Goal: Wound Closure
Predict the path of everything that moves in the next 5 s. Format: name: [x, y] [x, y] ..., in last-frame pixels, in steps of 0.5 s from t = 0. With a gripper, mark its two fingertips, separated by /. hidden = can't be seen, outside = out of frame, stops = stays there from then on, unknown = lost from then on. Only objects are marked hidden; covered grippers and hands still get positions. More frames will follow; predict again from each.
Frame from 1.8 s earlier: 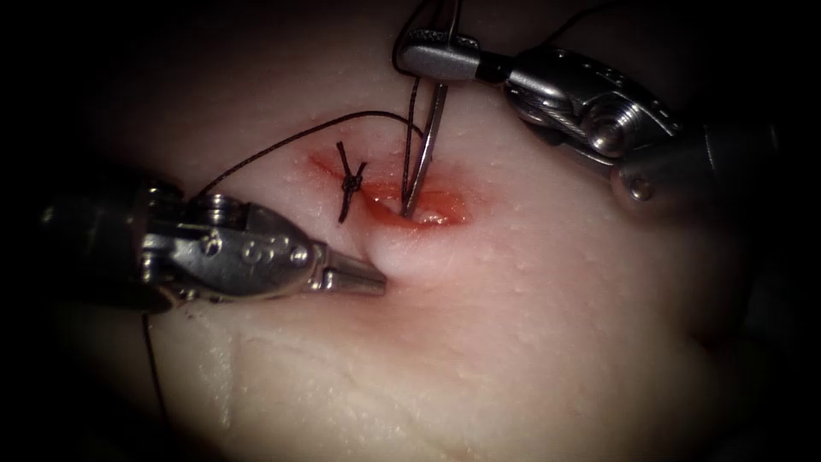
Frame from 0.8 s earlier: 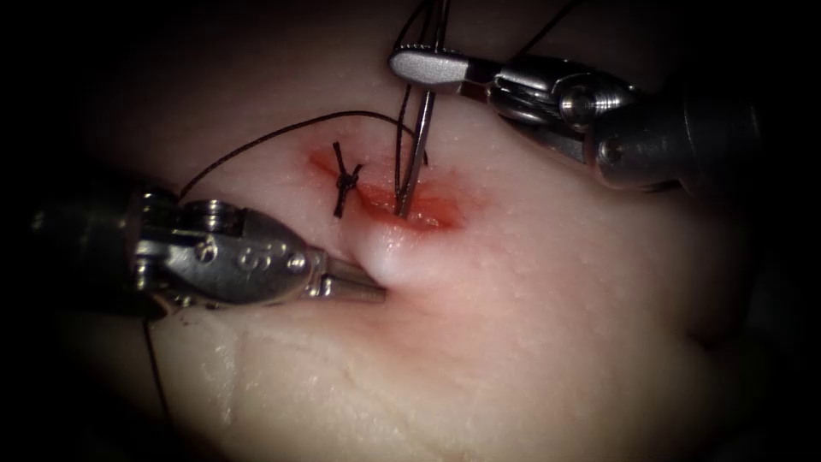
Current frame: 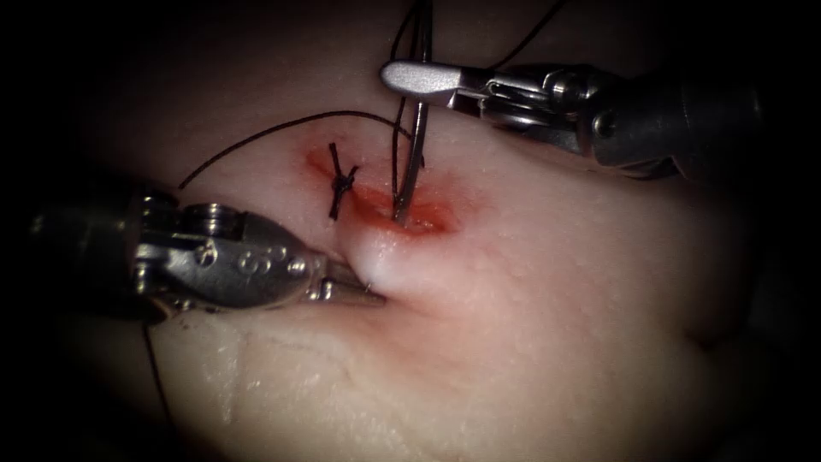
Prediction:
curved suture needle: [417, 139] [399, 190] [396, 210] [413, 184] [419, 173] [418, 177] [399, 192] [359, 210] [319, 228] [250, 244] [231, 209]
black suture thread: [333, 135] [335, 131] [341, 131] [354, 136] [359, 139] [359, 140] [358, 142] [357, 142] stops
left gripper: [386, 299]/[382, 304] [381, 278]/[378, 290] [381, 252]/[378, 280] [387, 218]/[382, 278] [400, 208]/[390, 288] [424, 224]/[415, 290] [417, 233]/[412, 269] [380, 229]/[369, 266] [343, 225]/[327, 263] [269, 226]/[242, 271] [218, 178]/[194, 228]
right gripper: [385, 69]/[382, 77] [358, 117]/[361, 126] [371, 136]/[383, 146] [447, 115]/[468, 122] [468, 117]/[490, 127] [459, 130]/[476, 142] [454, 145]/[467, 158] [450, 155]/[459, 166] [447, 164]/[452, 173] [445, 163]/[457, 186] [432, 153]/[444, 221]

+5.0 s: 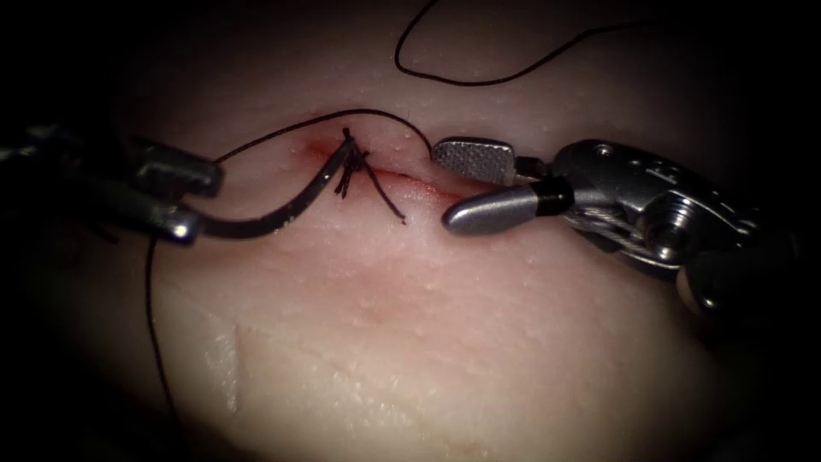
curved suture needle: [231, 209] [212, 214] [196, 164] [160, 92] hidden [164, 87] [173, 80] [180, 80] [178, 82] [173, 84] [170, 82]
black suture thread: [351, 146] [349, 146] [348, 149] [344, 160] [348, 165] [358, 190] [357, 205] [351, 205] stops
left gripper: [218, 178]/[194, 228] [149, 191]/[119, 254] [117, 146]/[87, 208] [71, 92]/[51, 139] outside [87, 87]/[72, 132] [100, 82]/[85, 127] [115, 78]/[100, 124] [117, 81]/[103, 127] [111, 85]/[97, 131] [109, 79]/[96, 124]
right gripper: [432, 153]/[444, 221] [375, 180]/[367, 231] [368, 213]/[362, 250] [378, 220]/[374, 236] [369, 241]/[365, 259] [309, 338]/[303, 358] [309, 320]/[286, 449] [407, 240]/[387, 350] [415, 216]/[403, 292] [375, 223]/[371, 271] [378, 253]/[377, 280]

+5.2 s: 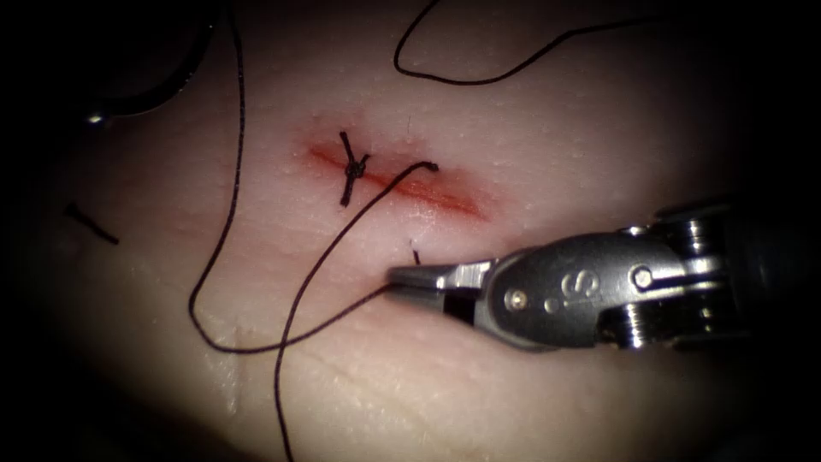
curved suture needle: [169, 80] [173, 73] [172, 68] [167, 67] [165, 70] [160, 76] [153, 78] [150, 76] [155, 75] [158, 80] [157, 85]
black suture thread: [346, 205] [374, 230] [395, 250] [391, 253] [387, 252] [387, 252] [380, 231] [375, 232] [385, 250] [422, 244] [466, 235]
left gripper: [109, 74]/[96, 119] [115, 67]/[102, 112] [115, 61]/[102, 106] [111, 58]/[98, 103] [106, 62]/[93, 107] [100, 70]/[87, 115] [90, 72]/[77, 117] [85, 68]/[72, 113] [92, 68]/[79, 113] [97, 75]/[85, 120] [97, 82]/[84, 127]
right gripper: [389, 273]/[387, 290] outside outside [439, 376]/[430, 460] [523, 294]/[512, 406] [432, 235]/[418, 329] [404, 249]/[397, 295] [411, 338]/[408, 354] outside outside [476, 253]/[473, 373]

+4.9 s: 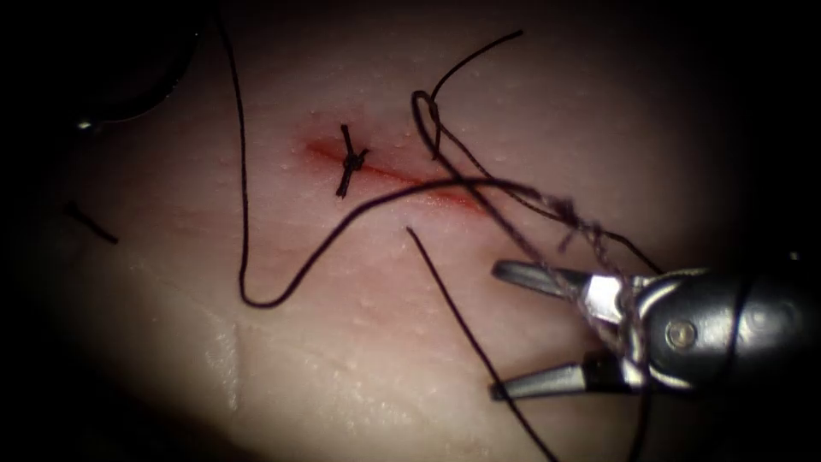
curved suture needle: [158, 85] [151, 87] [155, 87] [159, 87] [158, 87] [155, 89] [154, 90] [142, 98] stops
black suture thread: [462, 236] [481, 231] [481, 173] [492, 187] [468, 233] [473, 224] [468, 205] [462, 186] [466, 176] stops
left gripper: [99, 81]/[86, 126] [90, 86]/[77, 131] [94, 85]/[81, 130] [100, 85]/[87, 130] [98, 85]/[85, 130] [94, 87]/[81, 132] [92, 89]/[80, 133] [77, 95]/[64, 140] stops
right gripper: [494, 268]/[491, 393] [405, 194]/[400, 293] [414, 276]/[413, 294] outside outside outside [443, 280]/[441, 395] [393, 190]/[385, 289] [373, 316]/[370, 340] [384, 382]/[381, 409] [408, 395]/[403, 433]

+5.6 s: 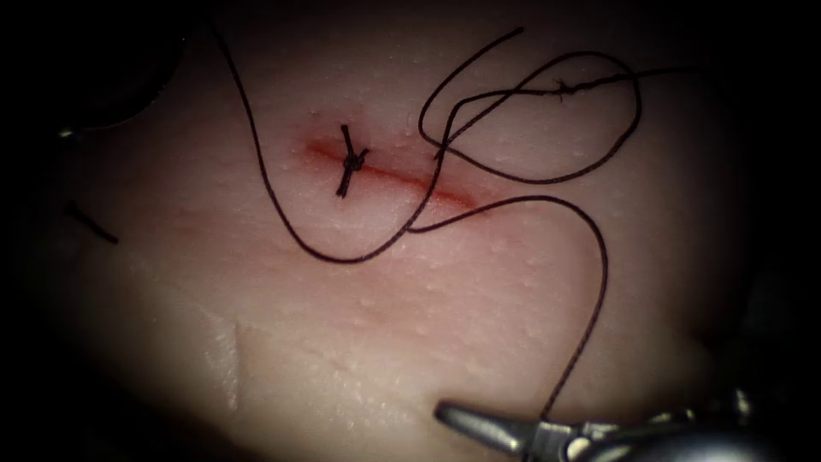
black suture thread: [468, 177] [479, 172] [485, 170] [485, 172] [485, 172] [483, 158] [472, 159] [470, 166] [438, 162] [429, 164] [428, 169]
right gripper: [436, 411]/[430, 460] [534, 314]/[524, 440] [665, 293]/[648, 420] [649, 238]/[623, 343] [496, 176]/[469, 275] [440, 194]/[415, 294] [410, 229]/[402, 262] [409, 275]/[406, 292] outside outside outside

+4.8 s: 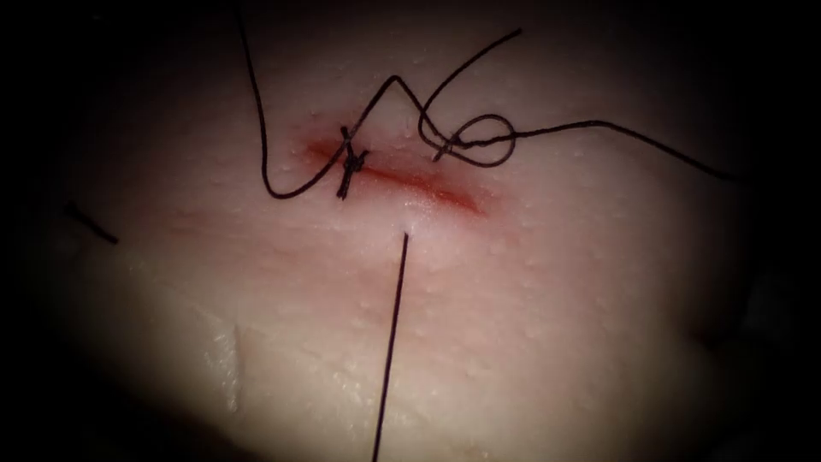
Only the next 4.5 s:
black suture thread: [428, 167] [428, 172] [410, 182] [410, 181] [408, 178] [404, 175] [413, 185] [428, 193] [441, 197] [452, 199]
right gripper: outside outside outside [455, 337]/[440, 424] [405, 226]/[387, 327] [381, 230]/[375, 263] [345, 329]/[343, 347] [324, 418]/[322, 432] [335, 445]/[331, 460] [365, 433]/[357, 460]

